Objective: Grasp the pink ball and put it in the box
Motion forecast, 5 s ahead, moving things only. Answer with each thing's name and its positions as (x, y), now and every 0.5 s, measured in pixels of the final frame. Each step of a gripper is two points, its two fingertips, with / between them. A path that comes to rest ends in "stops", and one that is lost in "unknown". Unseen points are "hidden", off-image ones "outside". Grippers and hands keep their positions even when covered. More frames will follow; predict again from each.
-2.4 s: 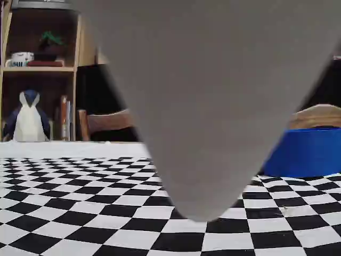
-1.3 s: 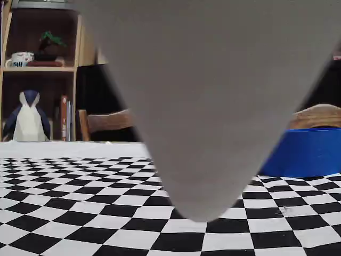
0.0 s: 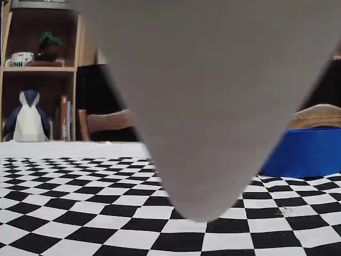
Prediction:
white robot gripper: (198, 216)/(200, 221) (195, 170)/(198, 174) (192, 124)/(195, 127) (189, 78)/(193, 81) outside outside outside outside outside outside outside

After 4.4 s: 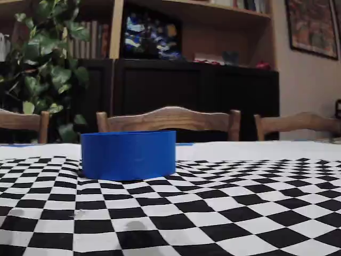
pink faceted ball: hidden hidden hidden hidden hidden hidden (243, 228) (214, 229) (184, 230) (176, 231) (174, 231)

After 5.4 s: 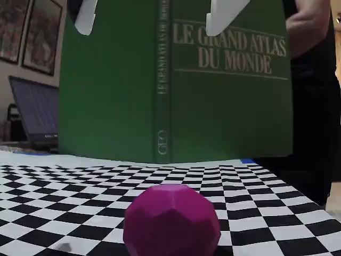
pink faceted ball: (172, 231) (166, 231) (160, 231) (154, 231) (149, 231) stops
white robot gripper: (85, 34)/(210, 35) (84, 53)/(211, 54) (82, 71)/(212, 73) (80, 89)/(213, 92) (78, 108)/(214, 112) (75, 130)/(216, 135) (72, 152)/(218, 159) (70, 170)/(219, 177) (68, 186)/(220, 195) (66, 200)/(221, 210) (64, 212)/(222, 222)

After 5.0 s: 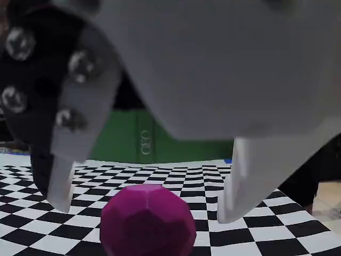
pink faceted ball: (148, 231) (148, 231) (148, 231) (148, 231) (149, 231) (149, 231) (157, 230) (167, 228) (175, 223) (175, 203) (175, 179)
white robot gripper: (64, 212)/(222, 222) (64, 218)/(223, 229) (63, 225)/(223, 237) (63, 225)/(223, 237) (63, 223)/(223, 235) (62, 222)/(223, 233) (81, 226)/(225, 234) (104, 231)/(226, 236) (123, 232)/(227, 233) (125, 214)/(225, 214) (127, 190)/(223, 189)

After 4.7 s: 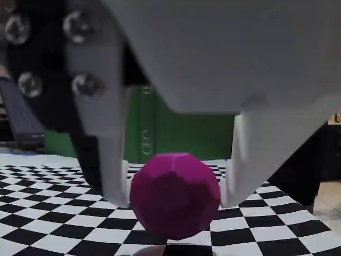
pink faceted ball: (175, 196) (175, 168) (175, 146) (175, 122) (175, 95) (175, 61) (175, 27) (175, 0) stops
white robot gripper: (126, 207)/(224, 206) (128, 178)/(222, 178) (130, 157)/(220, 156) (132, 132)/(217, 131) (135, 105)/(214, 104) (138, 70)/(210, 69) (142, 36)/(207, 35) (146, 8)/(204, 7) stops

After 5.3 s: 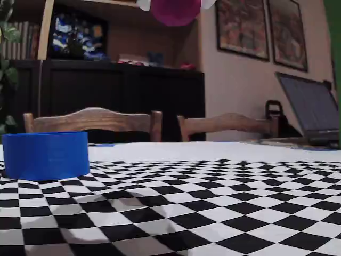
pink faceted ball: (175, 2) (175, 8) (175, 15) (175, 23) (175, 31) (176, 39) (176, 48) (176, 57) (176, 66) (177, 75) (177, 84)
white robot gripper: (147, 10)/(205, 9) (146, 16)/(204, 15) (146, 23)/(204, 21) (147, 30)/(203, 29) (149, 37)/(202, 37) (150, 45)/(200, 45) (152, 53)/(199, 53) (154, 62)/(198, 61) (156, 70)/(197, 70) (156, 80)/(197, 79) (157, 89)/(196, 88)

